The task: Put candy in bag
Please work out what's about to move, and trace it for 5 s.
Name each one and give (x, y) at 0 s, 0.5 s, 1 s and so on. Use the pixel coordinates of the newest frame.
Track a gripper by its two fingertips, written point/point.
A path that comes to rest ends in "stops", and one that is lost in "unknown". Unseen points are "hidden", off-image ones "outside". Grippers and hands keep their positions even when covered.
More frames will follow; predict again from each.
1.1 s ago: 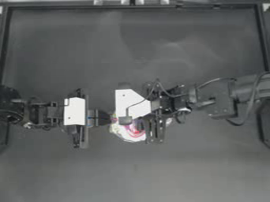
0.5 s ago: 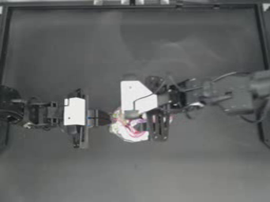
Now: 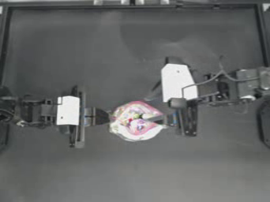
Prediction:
left gripper: (116, 116)/(116, 118) (114, 114)/(114, 116) (110, 114)/(110, 116) (106, 114)/(106, 116) (106, 110)/(106, 121) (106, 105)/(107, 128) (102, 101)/(102, 127) (96, 98)/(96, 124) (92, 96)/(92, 123) (89, 96)/(88, 123) (82, 96)/(82, 123)
right gripper: (145, 100)/(146, 120) (152, 99)/(154, 119) (154, 98)/(156, 119) (156, 98)/(159, 119) (156, 97)/(159, 119) (156, 97)/(159, 118) (163, 94)/(168, 117) (172, 94)/(176, 117) (182, 94)/(184, 116) (192, 92)/(194, 114) (203, 89)/(205, 112)

